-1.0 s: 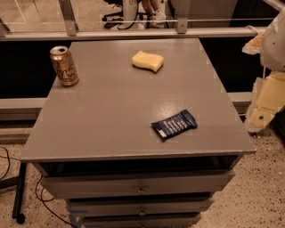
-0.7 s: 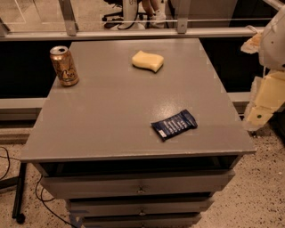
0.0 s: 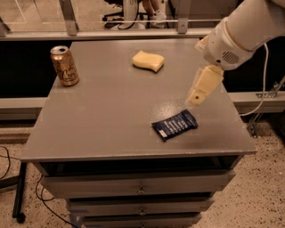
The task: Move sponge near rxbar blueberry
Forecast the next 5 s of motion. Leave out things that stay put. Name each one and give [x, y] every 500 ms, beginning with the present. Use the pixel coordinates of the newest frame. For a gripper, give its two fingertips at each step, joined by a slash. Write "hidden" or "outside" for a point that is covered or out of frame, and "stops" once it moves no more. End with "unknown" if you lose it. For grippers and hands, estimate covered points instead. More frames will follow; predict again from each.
yellow sponge: [148, 61] [148, 61] [148, 61] [148, 61] [147, 61] [149, 60] [155, 64] [176, 74] [201, 83] [211, 88] [211, 94]
robot gripper with yellow fingers: [188, 105]/[196, 46] [158, 89]/[172, 45] [144, 78]/[161, 46] [143, 74]/[158, 49] [145, 69]/[152, 54] [149, 68]/[155, 54] [157, 71]/[163, 56] [180, 82]/[182, 64] [205, 90]/[205, 72] [216, 96]/[215, 76] [216, 102]/[214, 81]

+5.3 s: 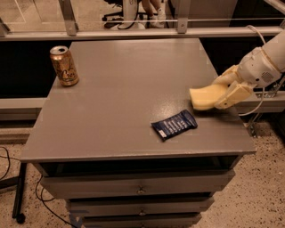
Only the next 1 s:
yellow sponge: [210, 98] [209, 104] [209, 104]
robot gripper with yellow fingers: [216, 106]/[213, 84] [225, 117]/[217, 74] [236, 116]/[225, 66]

